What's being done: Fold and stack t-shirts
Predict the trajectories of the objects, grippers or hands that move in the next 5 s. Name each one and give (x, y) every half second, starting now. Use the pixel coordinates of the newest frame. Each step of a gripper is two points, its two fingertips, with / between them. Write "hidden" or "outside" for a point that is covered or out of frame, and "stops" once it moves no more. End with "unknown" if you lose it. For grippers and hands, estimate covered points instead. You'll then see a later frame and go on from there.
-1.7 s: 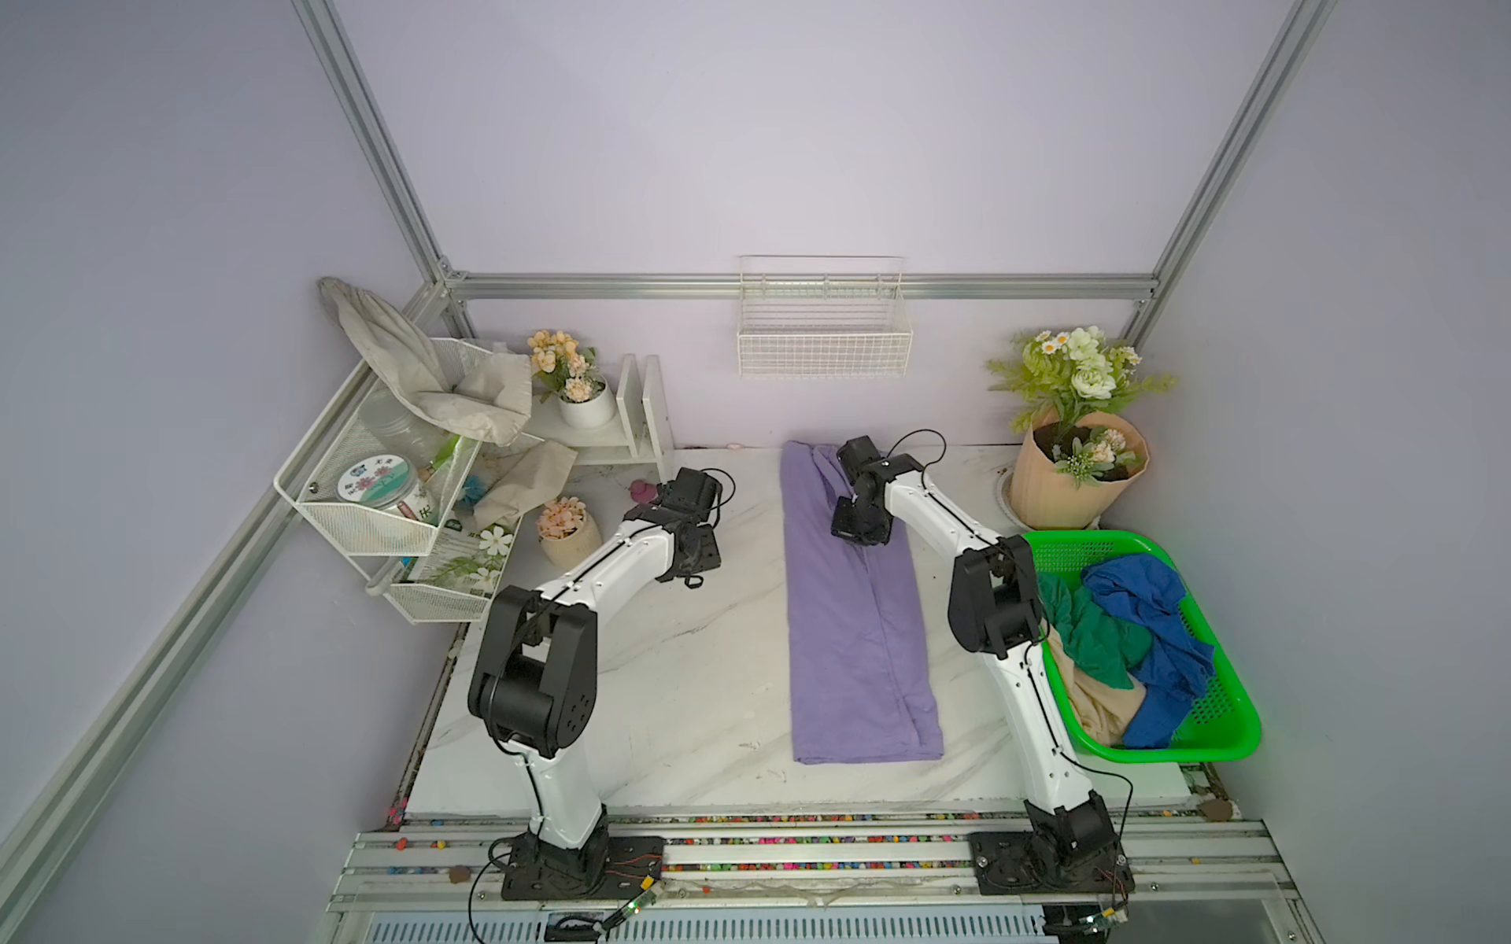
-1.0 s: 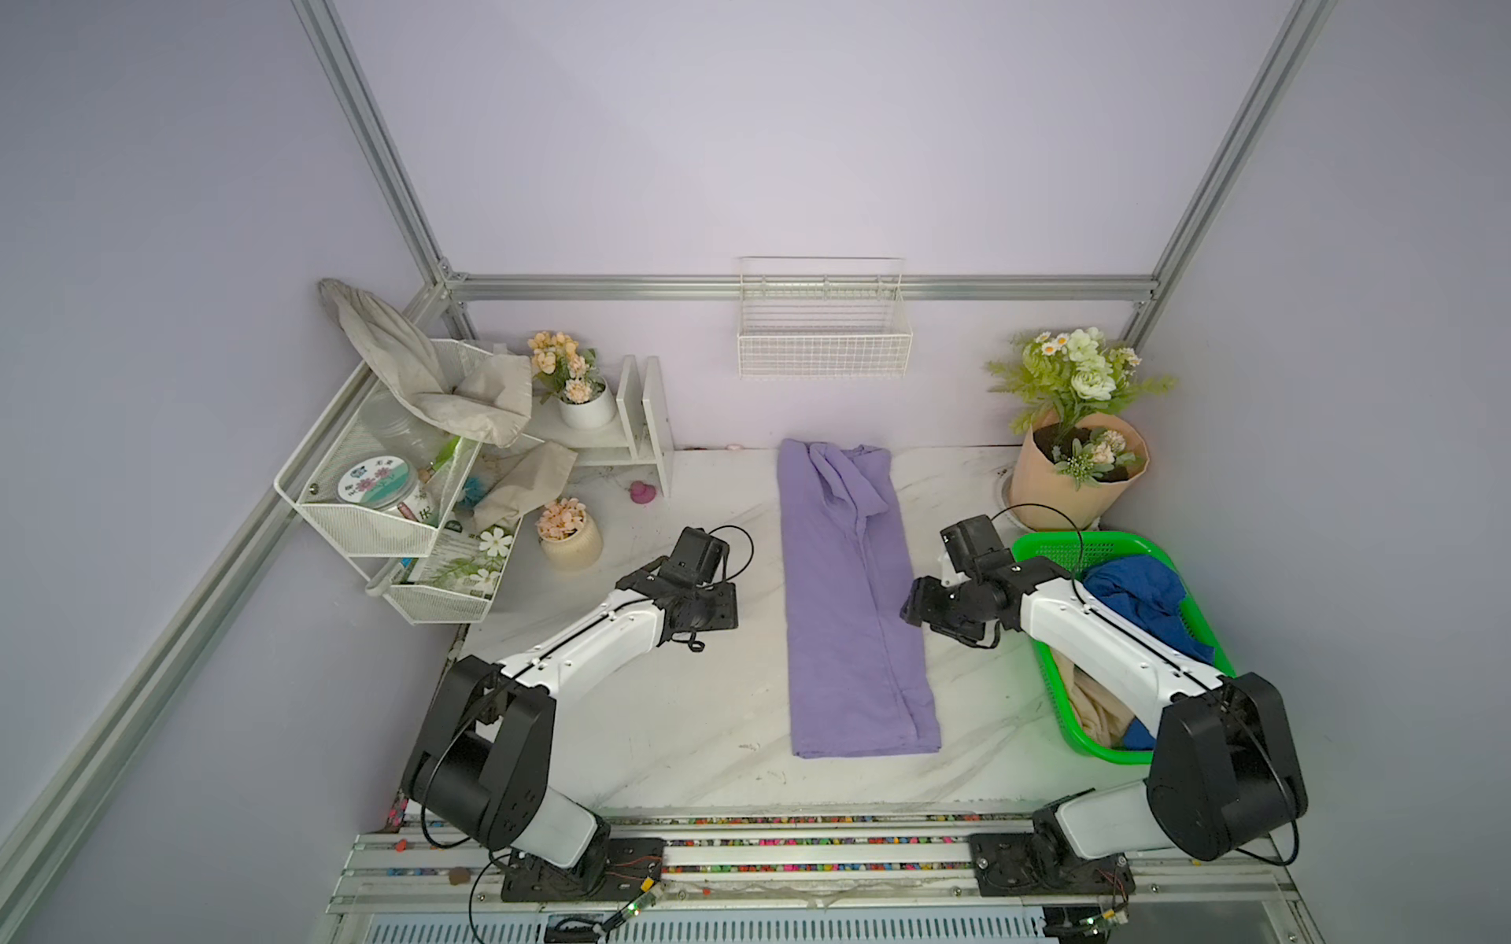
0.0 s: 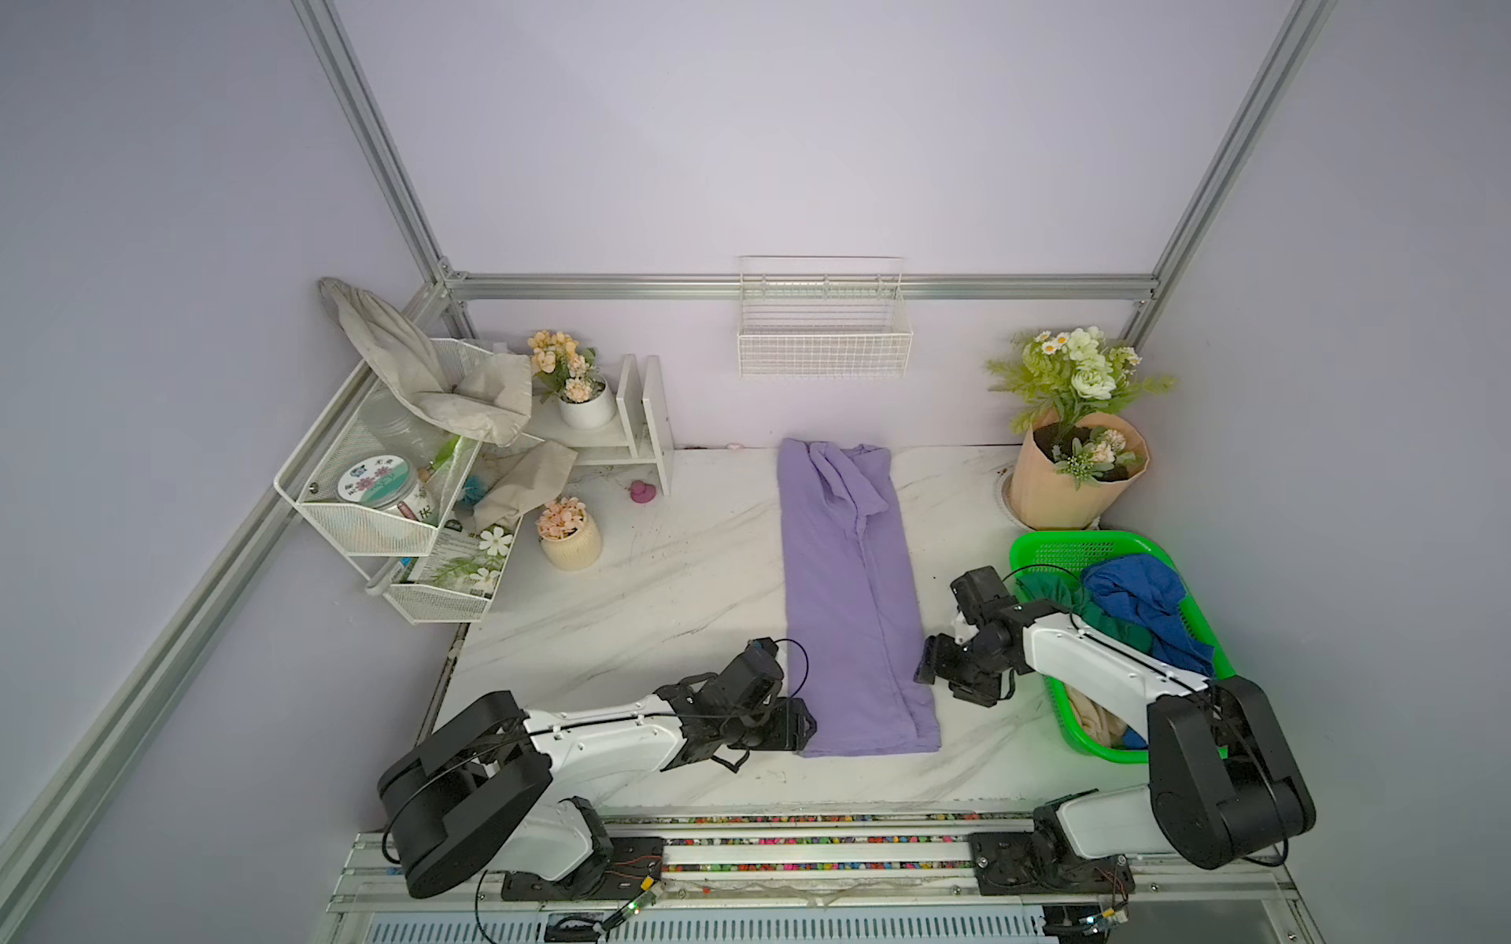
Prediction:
purple t-shirt: (855, 607) (852, 604) (850, 601) (850, 599) (850, 599) (850, 598) (852, 595) (857, 590) (850, 555) stops
robot's left gripper: (781, 730)/(814, 730) (822, 713)/(822, 713) (817, 702)/(817, 702) (816, 700)/(816, 700) (814, 700)/(814, 700) (808, 699)/(808, 699) (811, 693)/(811, 693) (823, 658)/(823, 658) (798, 594)/(798, 594) (804, 576)/(804, 576) (799, 563)/(807, 561)
robot's right gripper: (916, 678)/(954, 694) (924, 650)/(958, 666) (906, 716)/(938, 735) (913, 749)/(921, 754) (908, 736)/(935, 752) (903, 726)/(914, 733) (913, 737)/(915, 738) (911, 698)/(913, 699) (902, 601)/(903, 602) (905, 579)/(906, 580) (905, 580)/(907, 581)

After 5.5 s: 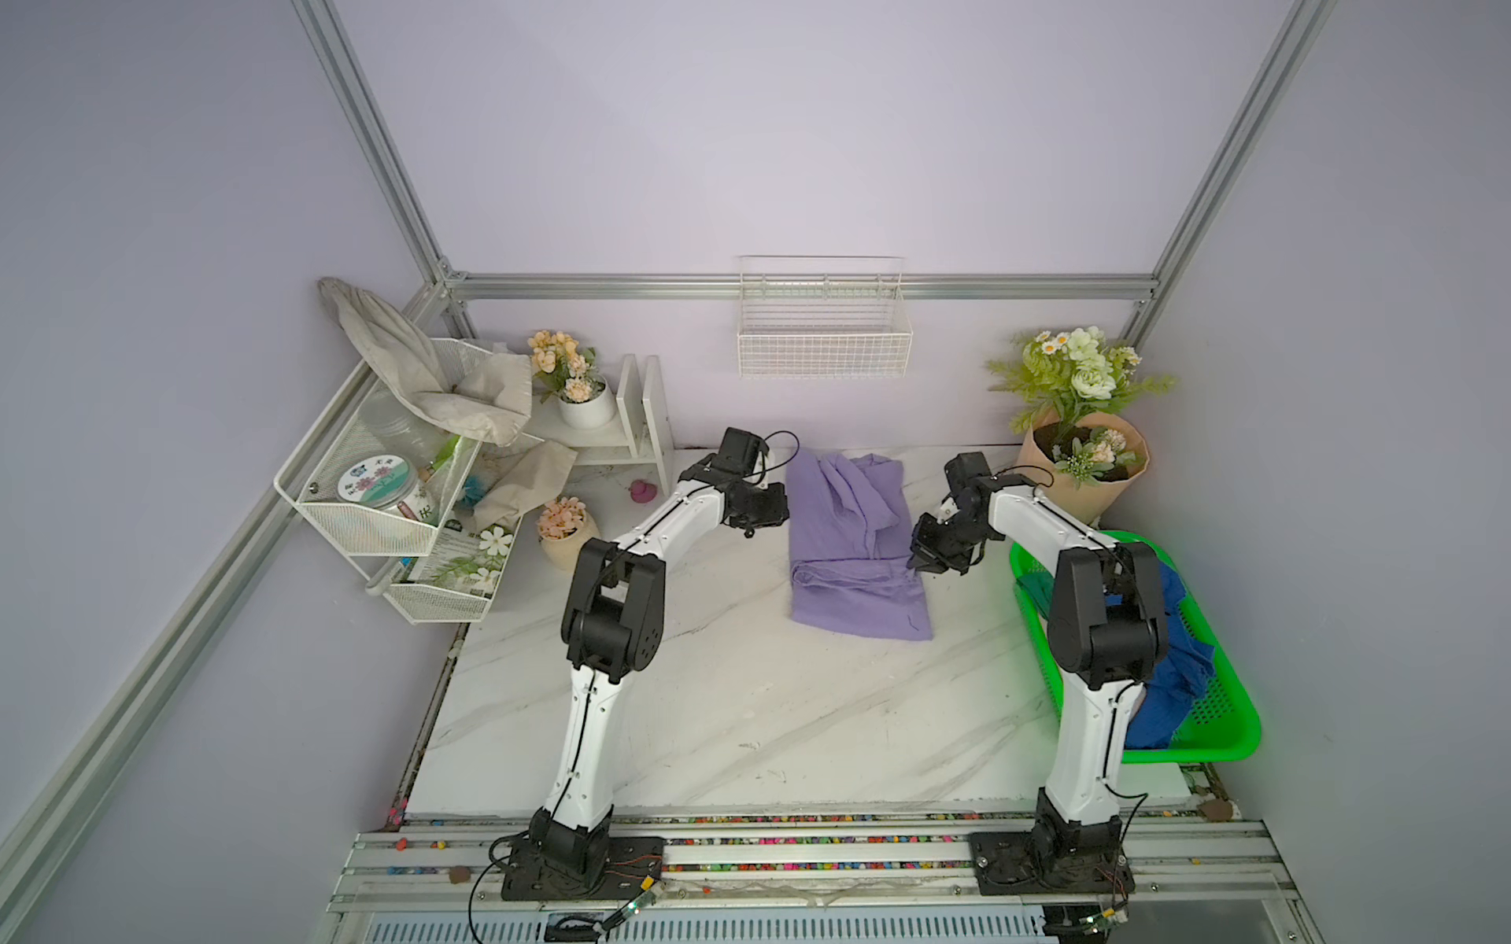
purple t-shirt: (855, 548) (855, 548) (855, 548) (855, 548) (854, 548) (853, 548) (852, 548) (852, 548) (858, 561) (859, 583) (863, 584)
robot's left gripper: (781, 516)/(789, 515) (747, 565)/(753, 563) (742, 574)/(749, 572) (739, 587)/(746, 585) (738, 595)/(755, 590) (780, 625)/(797, 617) (808, 622)/(808, 622) (809, 621)/(809, 620) (803, 624)/(803, 624) stops
robot's right gripper: (907, 564)/(912, 567) (891, 573)/(897, 577) (859, 601)/(862, 603) (844, 551)/(848, 553) (880, 542)/(904, 552) (898, 636)/(933, 653) (901, 632)/(938, 650) (897, 616)/(931, 635) (915, 649)/(917, 650) (912, 683)/(915, 685) (919, 686)/(922, 688)

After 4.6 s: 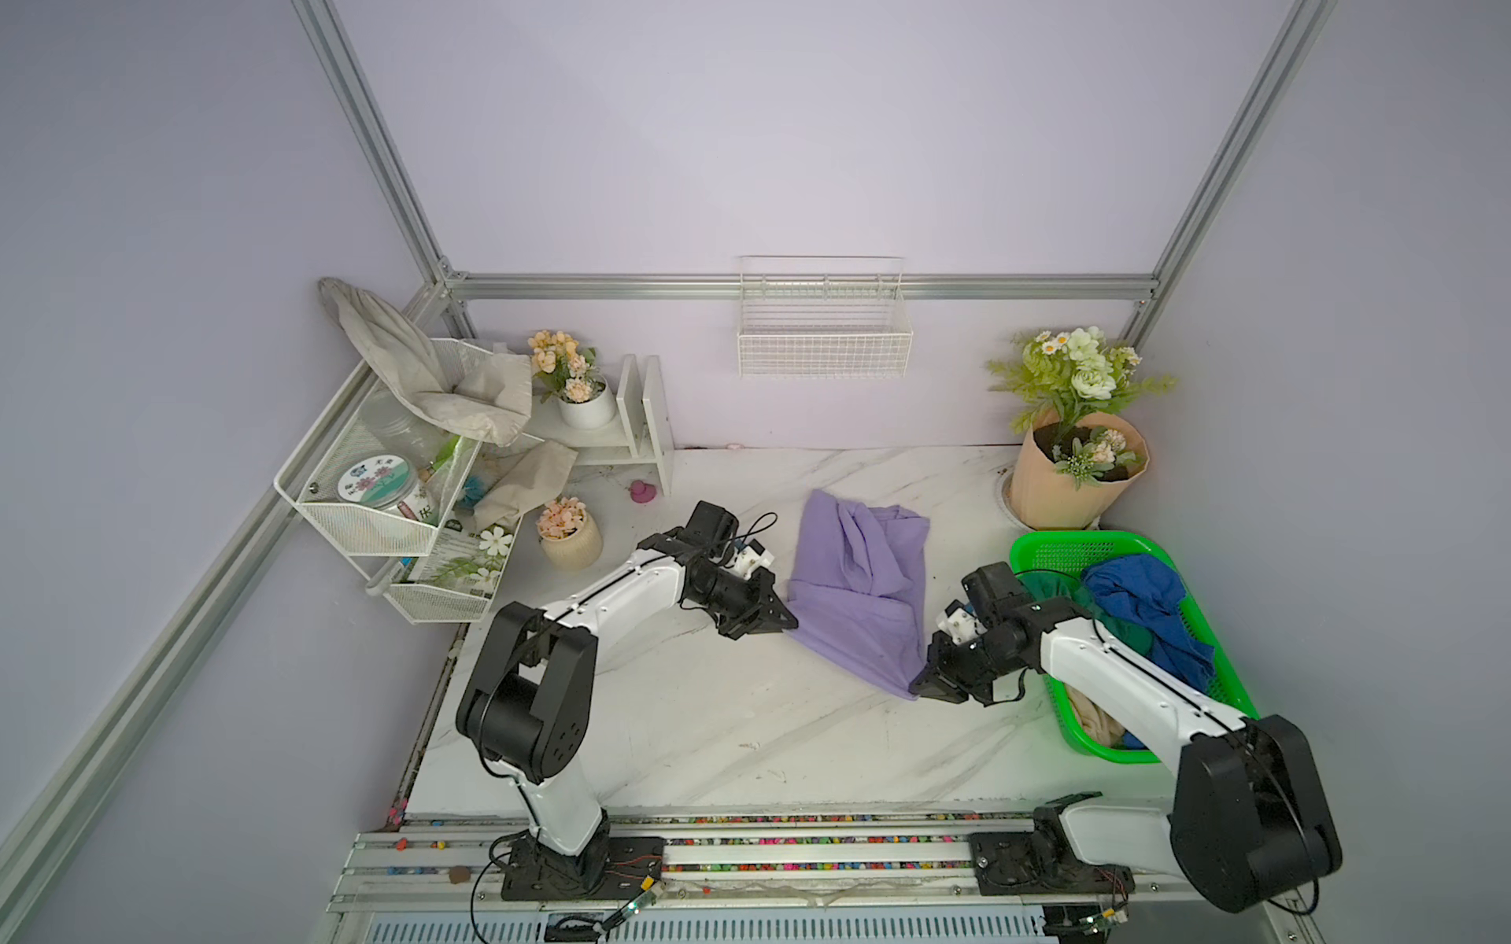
purple t-shirt: (859, 588) (864, 583) (857, 574) (855, 567) (857, 563) (861, 560) (865, 558) (855, 559) (855, 538) (855, 538) (866, 527)
robot's left gripper: (795, 627)/(795, 627) (803, 586)/(803, 585) (819, 524)/(820, 523) (824, 498)/(824, 498) (824, 501)/(824, 500) (798, 513)/(807, 506) (781, 514)/(790, 508) (780, 560)/(790, 554) stops
robot's right gripper: (913, 690)/(916, 692) (917, 668)/(920, 670) (921, 603)/(923, 605) (920, 575)/(922, 577) (928, 558)/(930, 559) (931, 549)/(944, 558) (942, 522)/(943, 523) (893, 602)/(894, 603) (895, 530)/(897, 531) (845, 548)/(846, 549) (856, 557)/(858, 558)

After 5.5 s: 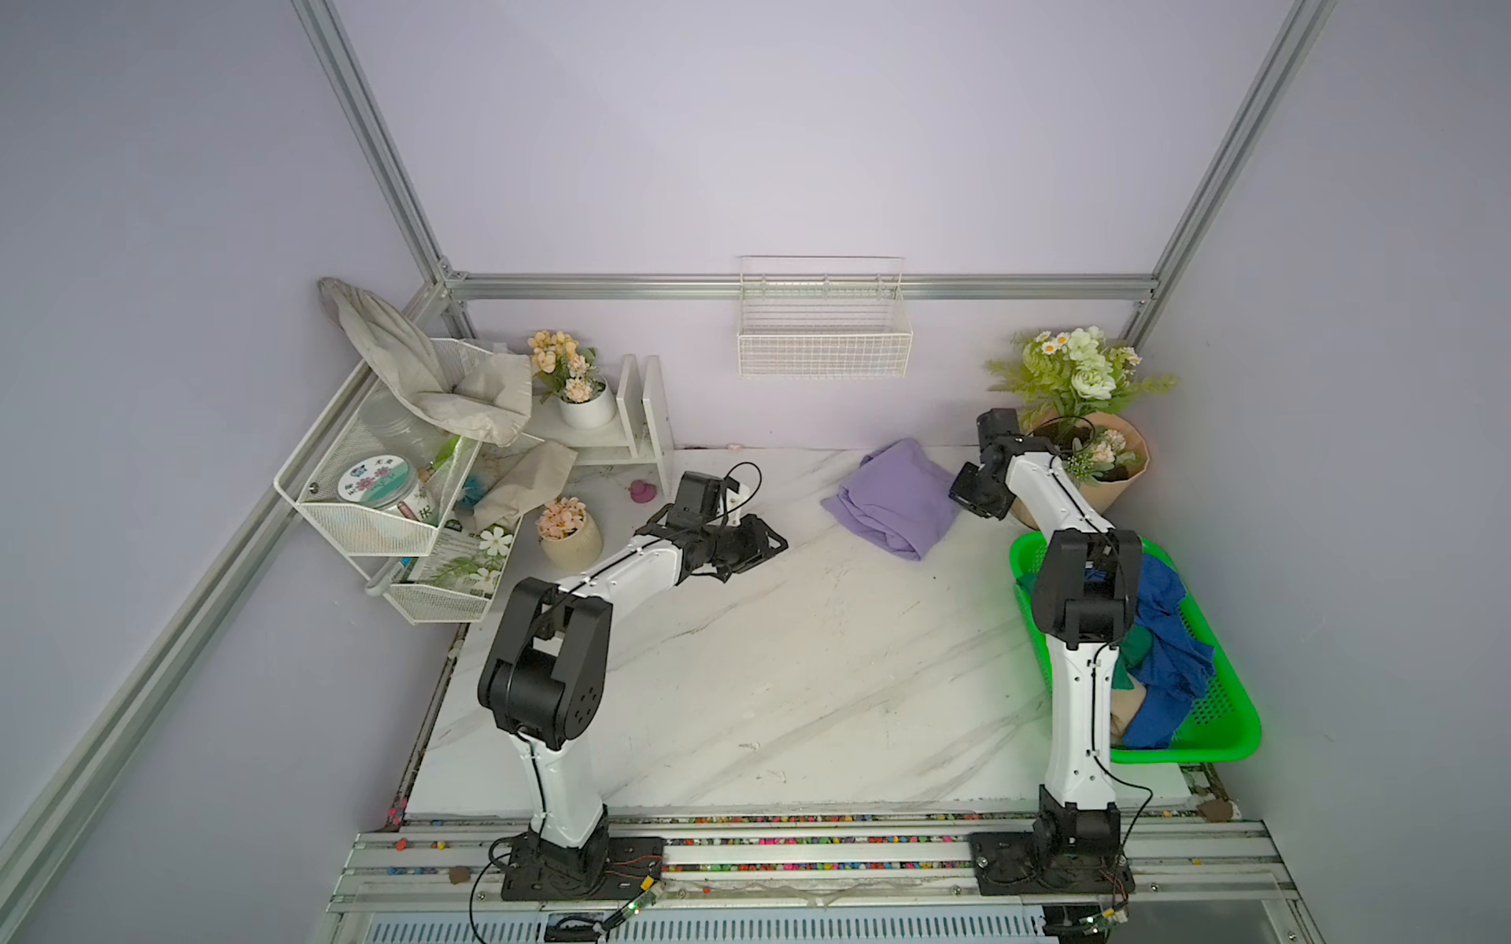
purple t-shirt: (895, 498) (895, 498) (911, 498) (924, 495) (937, 493) (946, 493) (940, 505) stops
robot's left gripper: (776, 552)/(788, 546) (777, 557)/(789, 550) (775, 552)/(786, 545) (774, 553)/(786, 547) (771, 563)/(783, 556) (769, 568)/(781, 561) (664, 542)/(705, 533) (569, 581)/(625, 569) (564, 568)/(620, 558) (570, 599)/(626, 591) (567, 592)/(623, 583)
robot's right gripper: (961, 505)/(963, 506) (841, 527)/(843, 528) (888, 513)/(890, 514) (976, 503)/(979, 504) (957, 495)/(959, 496) (916, 523)/(917, 524) (923, 546)/(958, 559) (948, 575)/(1003, 579) (959, 559)/(1016, 568) (974, 564)/(1033, 575) (977, 557)/(1036, 568)

